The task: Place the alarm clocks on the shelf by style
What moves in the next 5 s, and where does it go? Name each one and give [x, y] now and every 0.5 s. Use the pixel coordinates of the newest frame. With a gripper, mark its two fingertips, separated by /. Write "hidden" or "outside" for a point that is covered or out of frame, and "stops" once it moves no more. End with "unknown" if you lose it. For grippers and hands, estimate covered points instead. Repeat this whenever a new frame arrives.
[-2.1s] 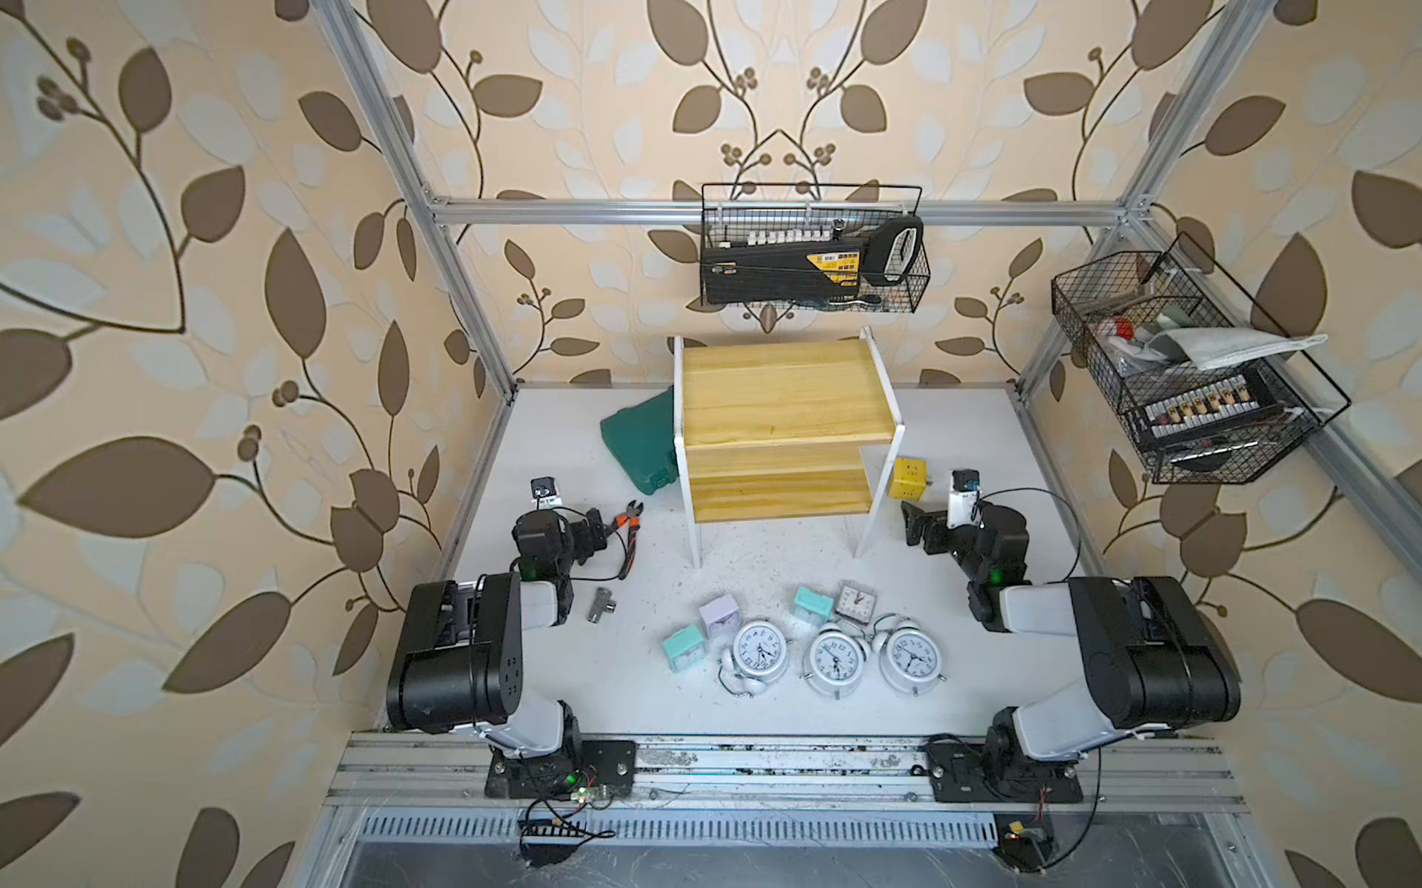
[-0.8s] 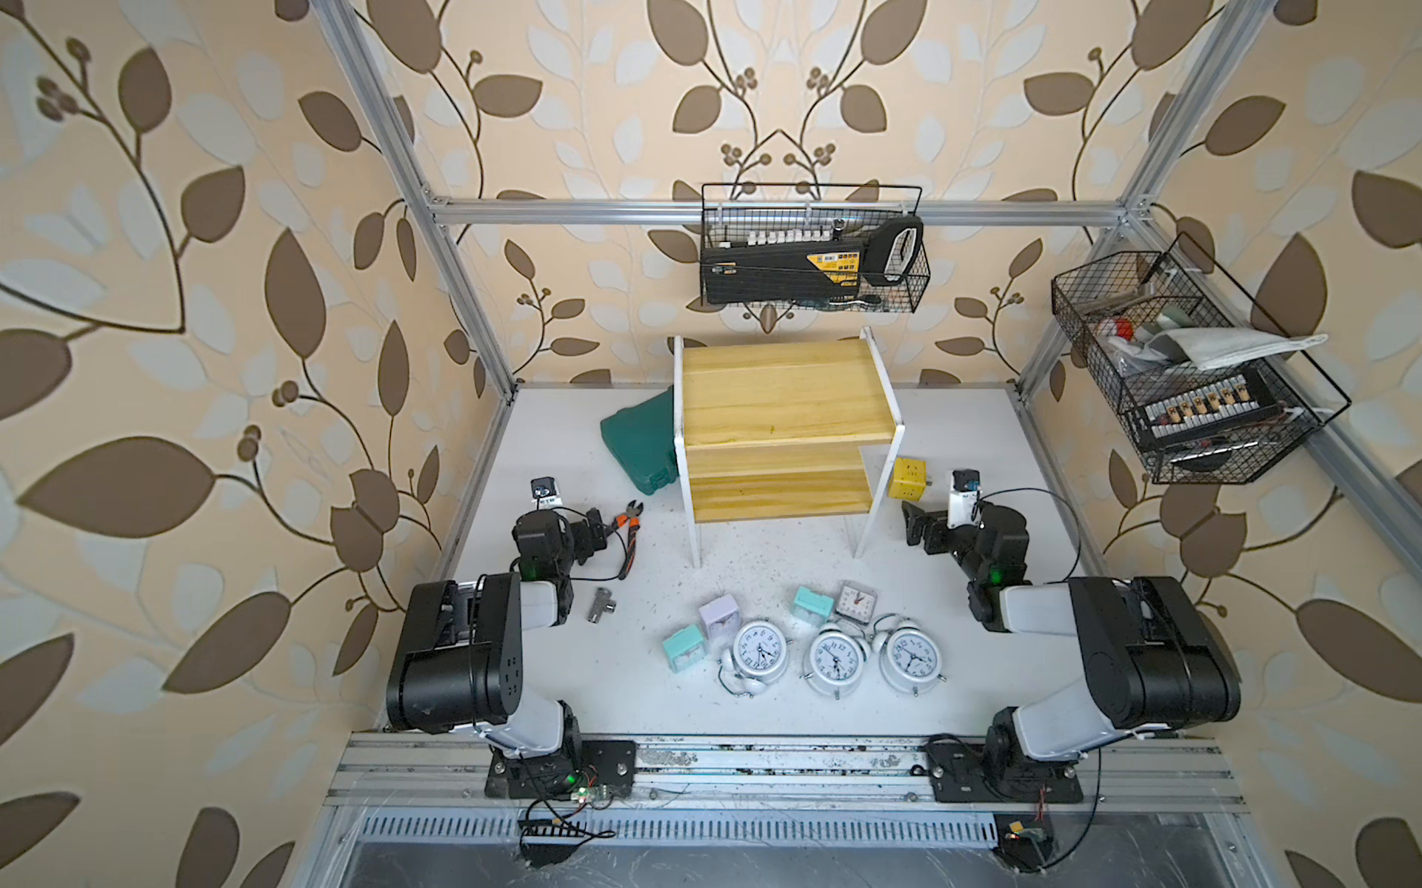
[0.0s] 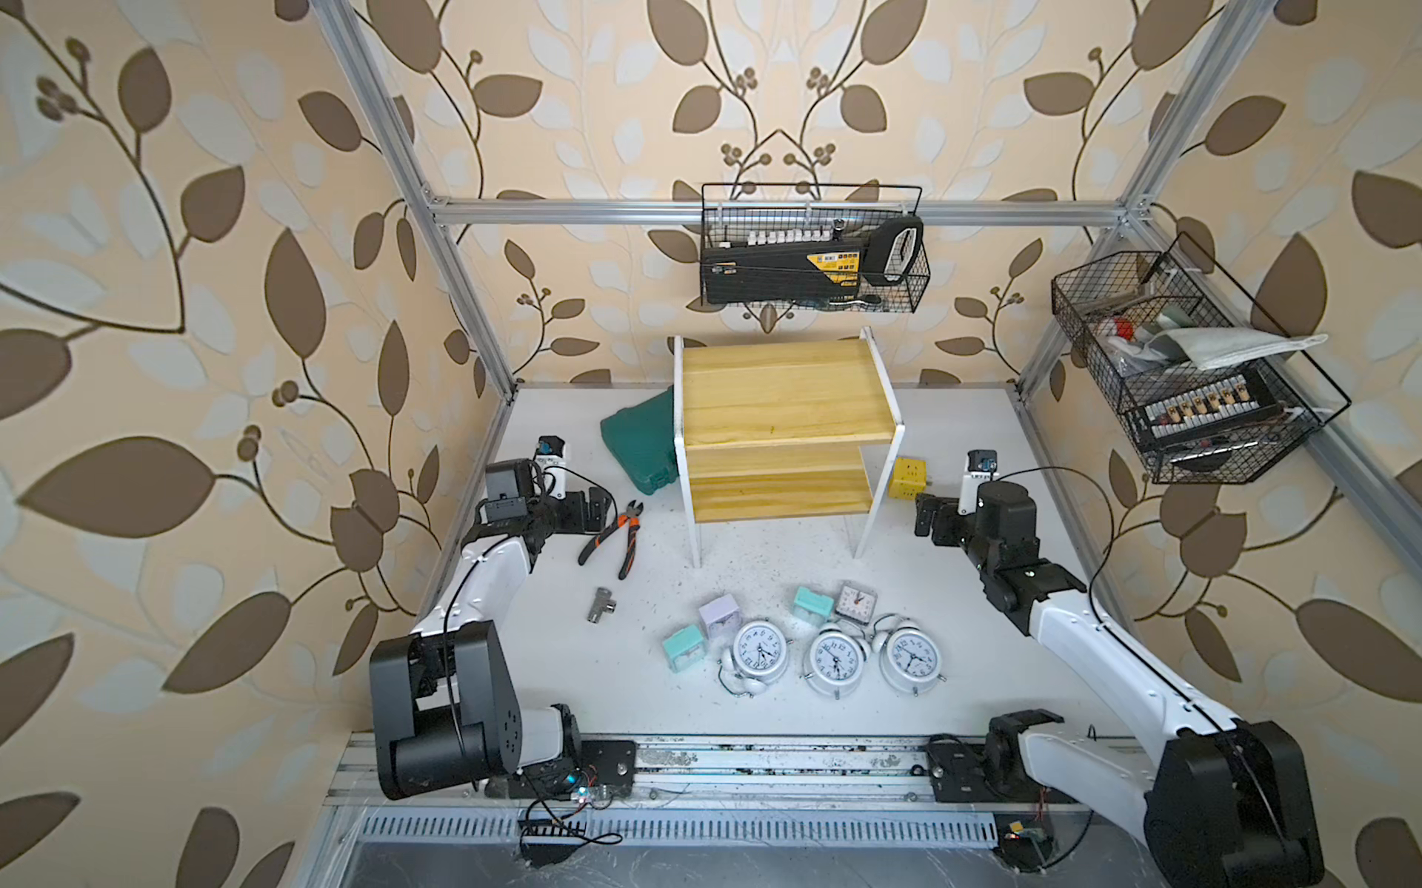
teal square alarm clock: [684, 646] [684, 646] [684, 646] [684, 646] [684, 646] [684, 646] [684, 646] [687, 644] [698, 610] stops
robot's left gripper: [557, 497]/[608, 498] [606, 535]/[641, 556] [647, 584]/[675, 618] [662, 615]/[685, 651] [666, 617]/[689, 654] [664, 612]/[688, 652] [672, 625]/[690, 660] [676, 638]/[685, 654] [690, 606]/[699, 623] [703, 604]/[714, 617] [699, 601]/[712, 614]
robot's right gripper: [919, 497]/[977, 500] [876, 545]/[934, 542] [825, 589]/[875, 575] [798, 600]/[846, 581] [794, 606]/[842, 587] [792, 607]/[840, 589] [789, 612]/[838, 593] [779, 619]/[827, 596] [725, 676]/[765, 623] [695, 661]/[733, 612] [690, 645]/[726, 602]

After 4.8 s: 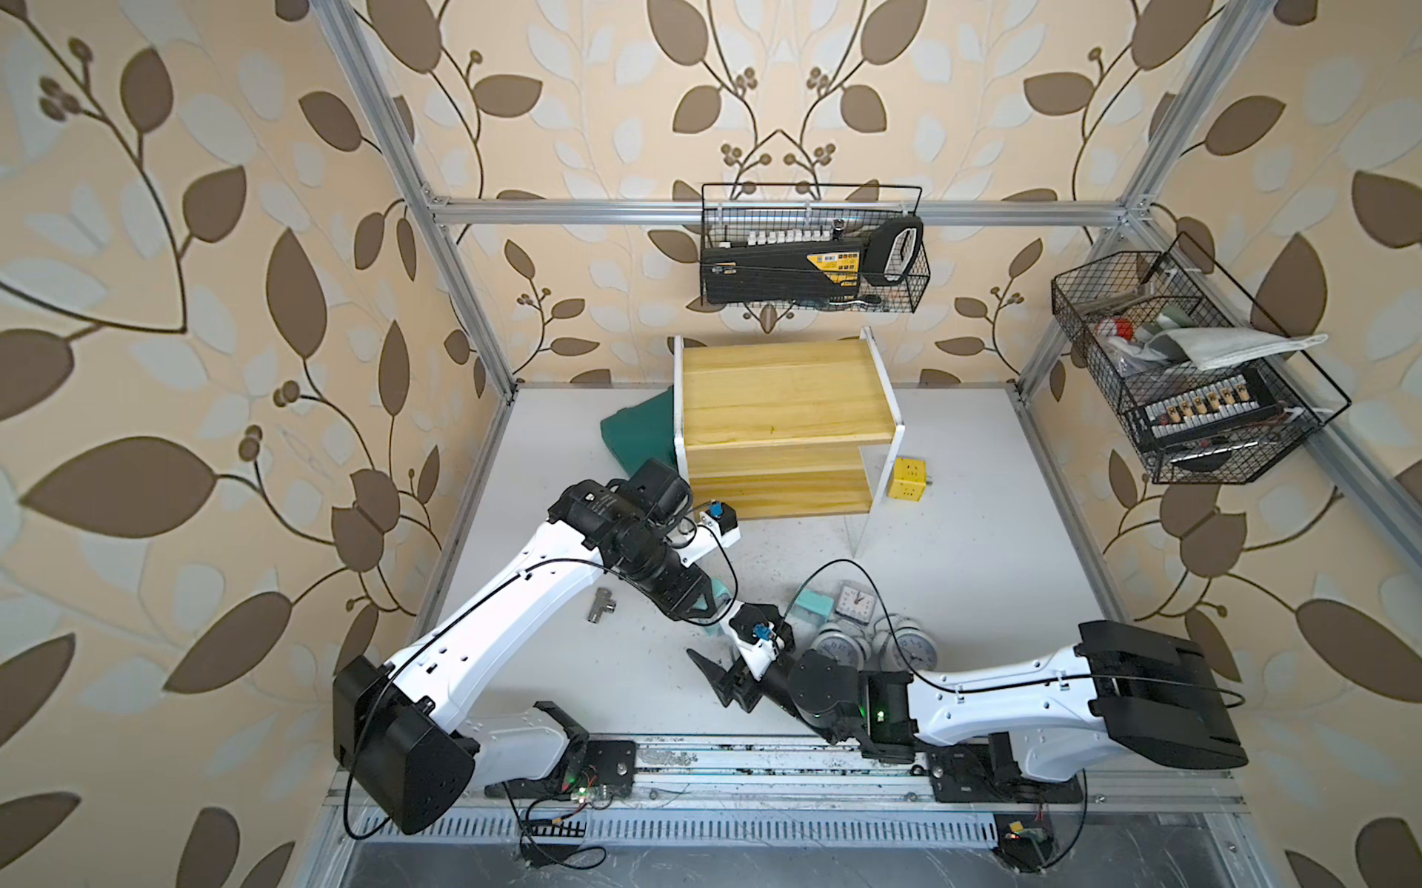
teal square alarm clock: [707, 602] [707, 608] [709, 615] [709, 615] [709, 615] [709, 615] [720, 595] [718, 556] [715, 517] [713, 477] [714, 476]
robot's left gripper: [699, 601]/[711, 614] [702, 605]/[714, 618] [705, 612]/[716, 624] [704, 611]/[716, 624] [702, 612]/[714, 625] [701, 611]/[713, 624] [681, 583]/[709, 620] [657, 553]/[690, 588] [652, 541]/[687, 571] stops
robot's right gripper: [690, 650]/[727, 605] [695, 625]/[730, 587] [692, 627]/[720, 593] [691, 629]/[720, 593] [690, 631]/[722, 592] [693, 629]/[719, 596] [703, 612]/[729, 582] [717, 531]/[749, 511] [705, 499]/[739, 486] [697, 476]/[731, 466] [691, 474]/[730, 464]

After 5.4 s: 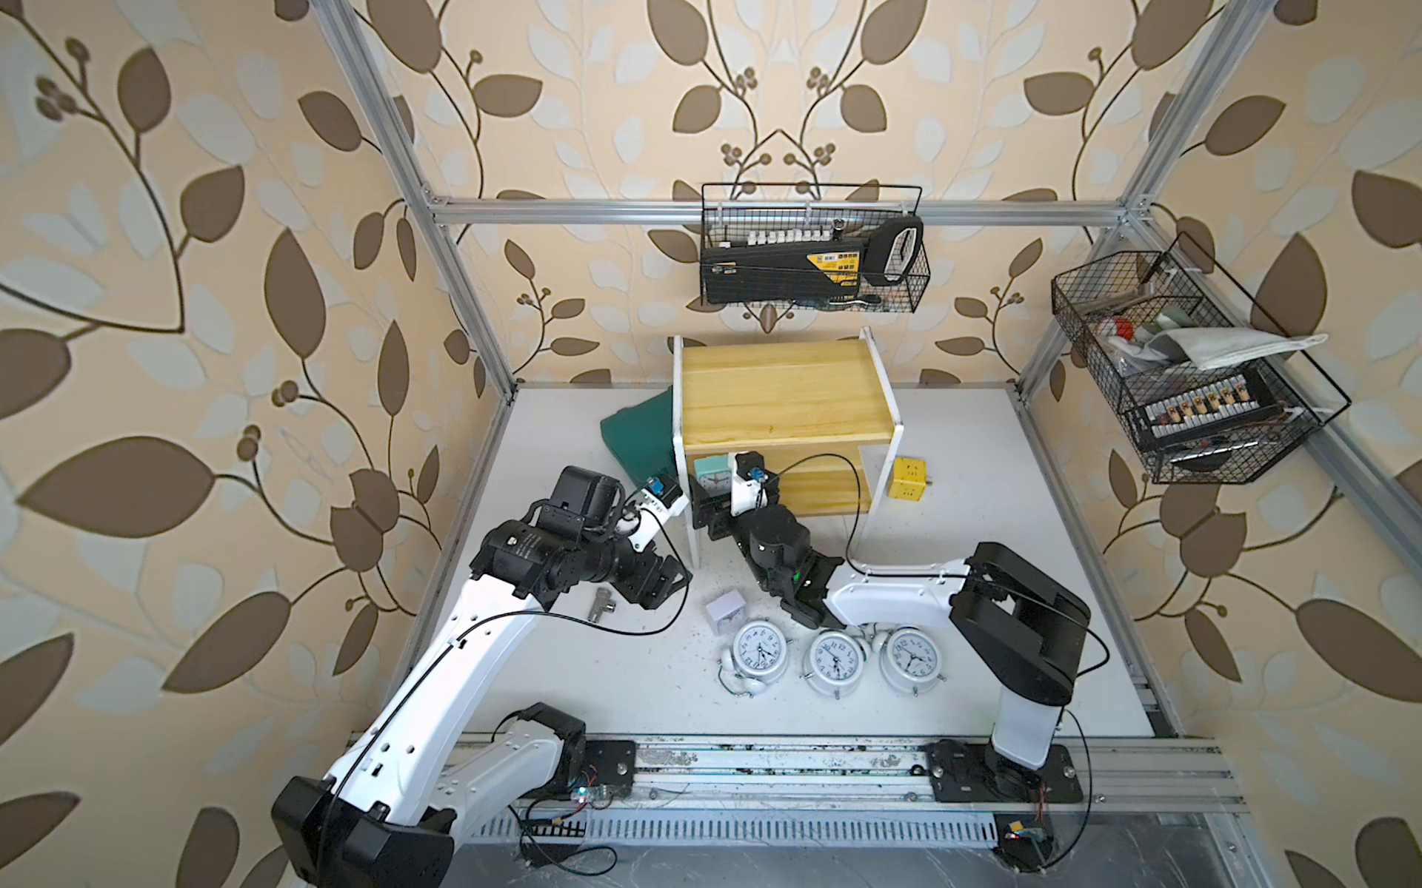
robot's left gripper: [653, 548]/[688, 578] [663, 558]/[695, 586] [684, 574]/[713, 604] [701, 592]/[725, 621] [707, 603]/[726, 627] [712, 609]/[722, 623] [709, 606]/[718, 619] [711, 592]/[721, 603] [715, 601]/[725, 612] [715, 604]/[725, 614] [709, 593]/[730, 616]
robot's right gripper: [690, 476]/[741, 462] [712, 496]/[764, 476] [733, 555]/[778, 527] [762, 573]/[807, 549] [766, 576]/[809, 554] [766, 577]/[808, 556] [758, 599]/[795, 569] [728, 649]/[761, 604] [721, 635]/[756, 593] [718, 623]/[746, 592] [720, 620]/[744, 593]

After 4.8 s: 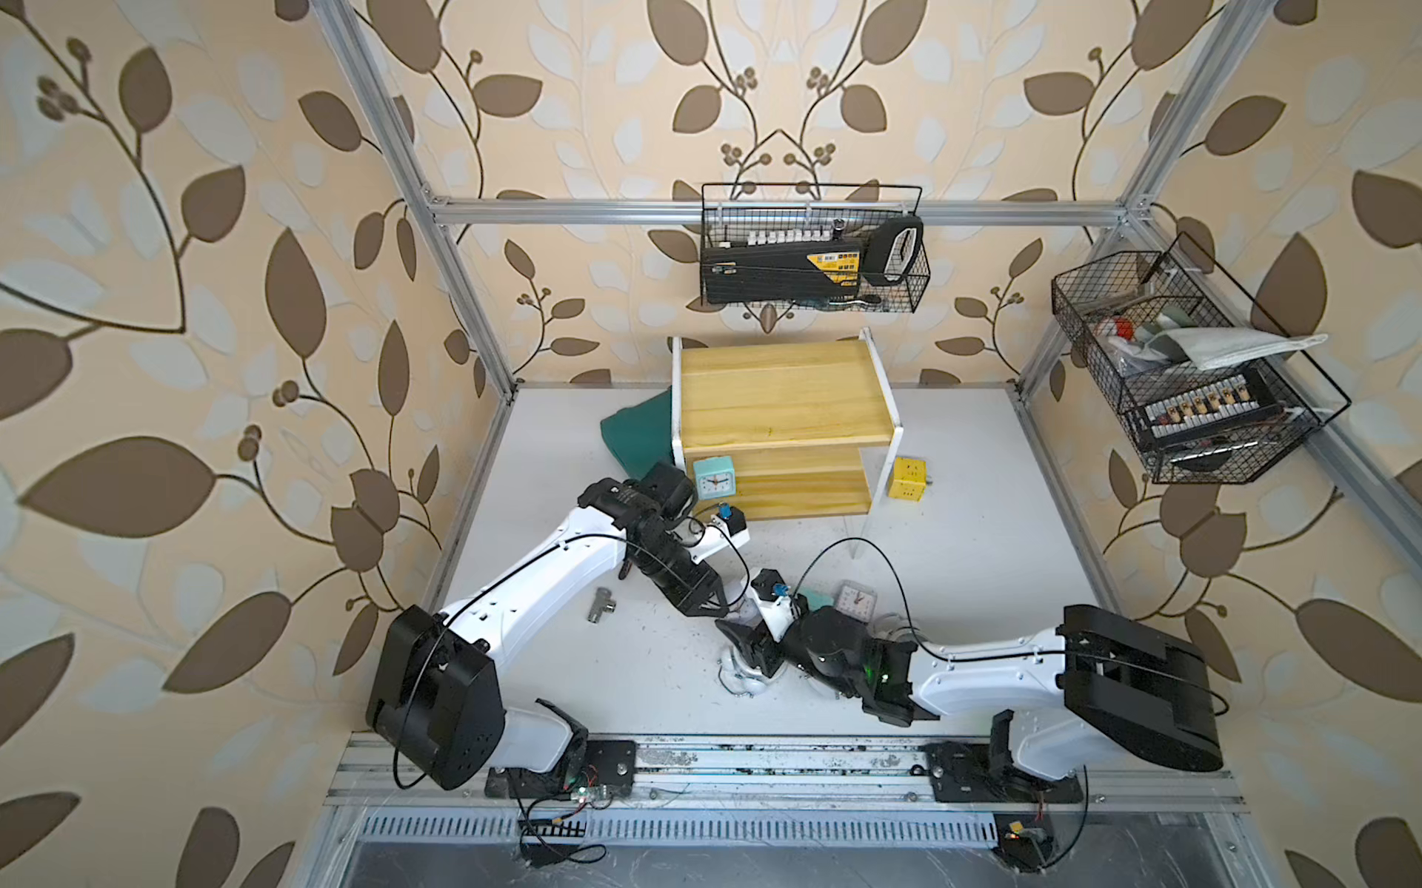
lilac square alarm clock: [729, 602] [744, 591] [769, 526] [768, 496] [758, 478] stops
robot's left gripper: [714, 601]/[726, 614] [696, 572]/[719, 597] [678, 571]/[704, 595] [677, 571]/[703, 595] [677, 572]/[703, 596] [677, 573]/[703, 597] [677, 573]/[703, 597] [679, 575]/[705, 599] [690, 581]/[713, 609] stops
robot's right gripper: [720, 621]/[744, 593] [727, 605]/[752, 580] [754, 537]/[783, 520] [755, 499]/[786, 487] [744, 485]/[776, 476] [740, 480]/[772, 470] [730, 484]/[775, 471] [743, 498]/[791, 479] [771, 564]/[817, 546] [793, 585]/[853, 591] [789, 602]/[843, 614]

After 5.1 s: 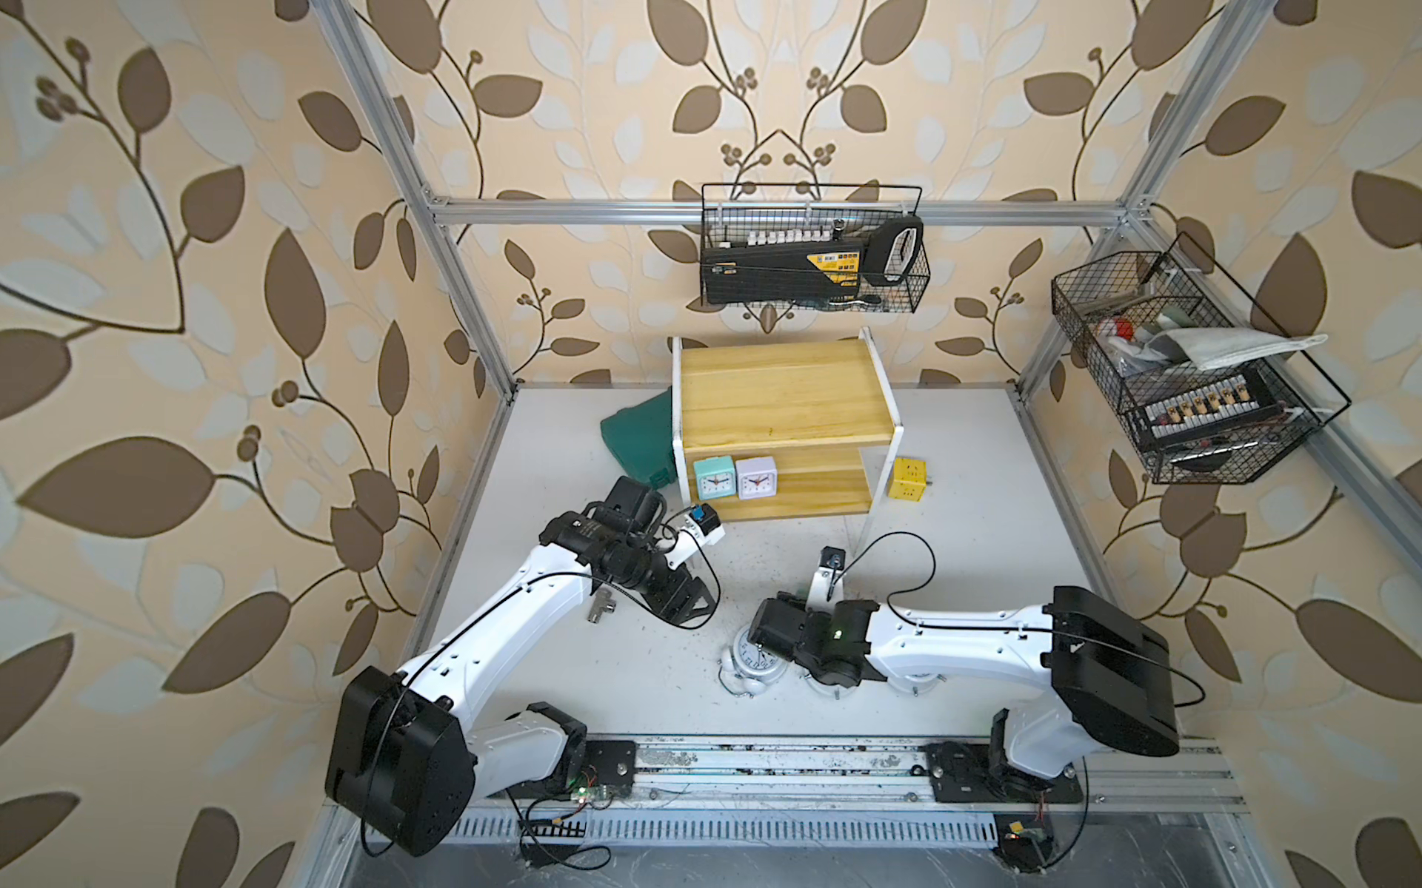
teal square alarm clock: hidden hidden hidden hidden hidden hidden [751, 591] [723, 598] [715, 599] stops
robot's left gripper: [690, 581]/[713, 608] [690, 581]/[713, 608] [689, 582]/[712, 610] [689, 581]/[712, 609] [689, 582]/[712, 610] [689, 580]/[712, 609] [690, 579]/[713, 613] [695, 583]/[717, 618] [699, 590]/[717, 620] [702, 599]/[715, 623] [703, 606]/[712, 620]
robot's right gripper: [787, 603]/[839, 614] [790, 605]/[827, 612] [792, 584]/[824, 588] [779, 587]/[833, 597] [780, 589]/[827, 597] [781, 582]/[817, 586] [752, 575]/[782, 576] [717, 586]/[737, 595] stops

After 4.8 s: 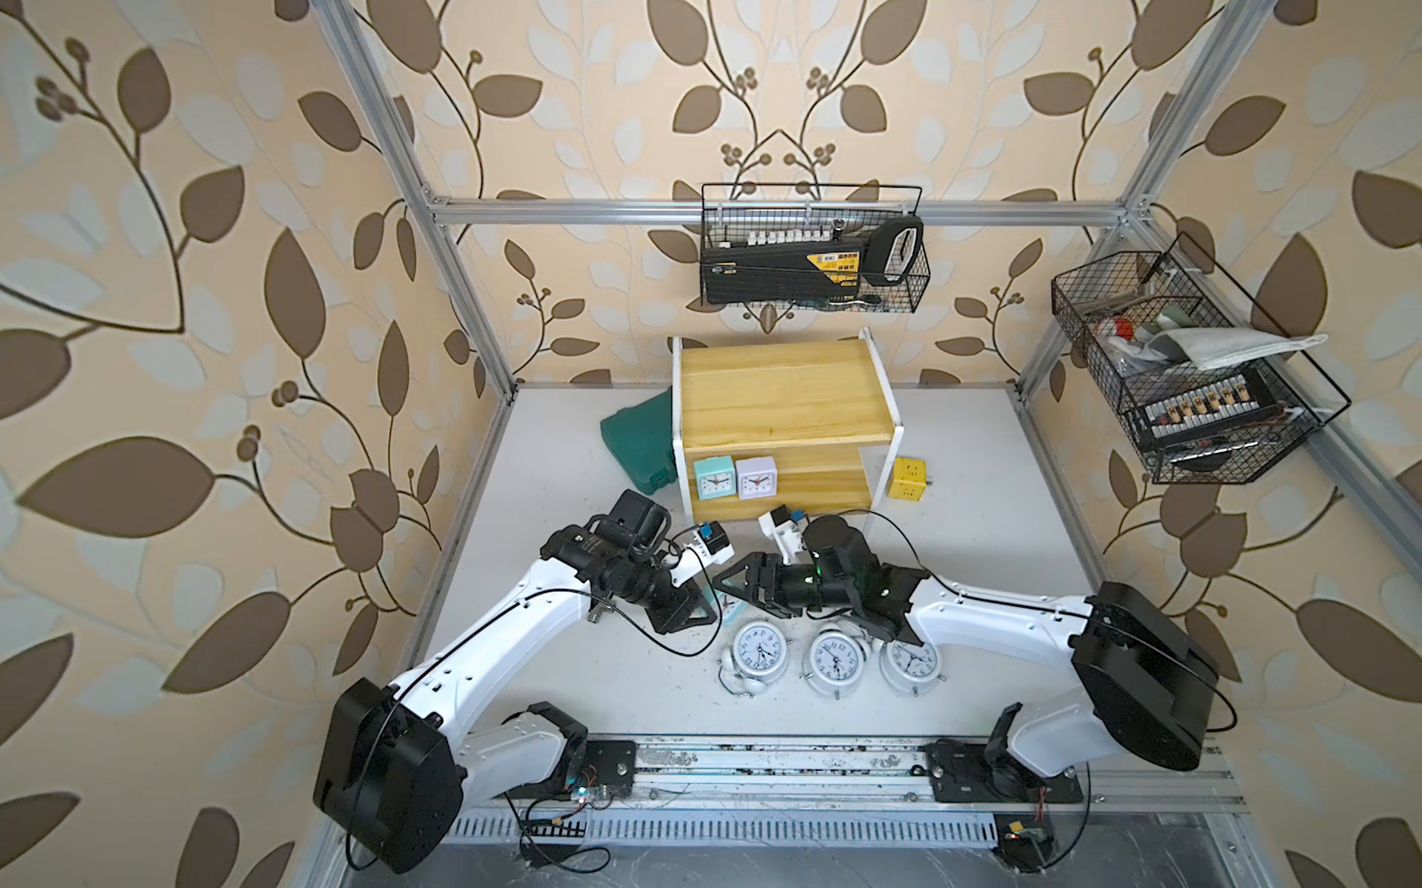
teal square alarm clock: [713, 599] [709, 602] [709, 602] [709, 602] [713, 604] [764, 571] [798, 523] [809, 490] [811, 482] [804, 472] [802, 466]
robot's right gripper: [715, 582]/[736, 593] [713, 583]/[745, 600] [713, 586]/[741, 605] [716, 585]/[739, 601] [725, 589]/[747, 600] [762, 562]/[790, 563] [789, 521]/[822, 517] [795, 491]/[829, 488] [796, 480]/[831, 479] [791, 472]/[825, 471] [787, 465]/[823, 464]

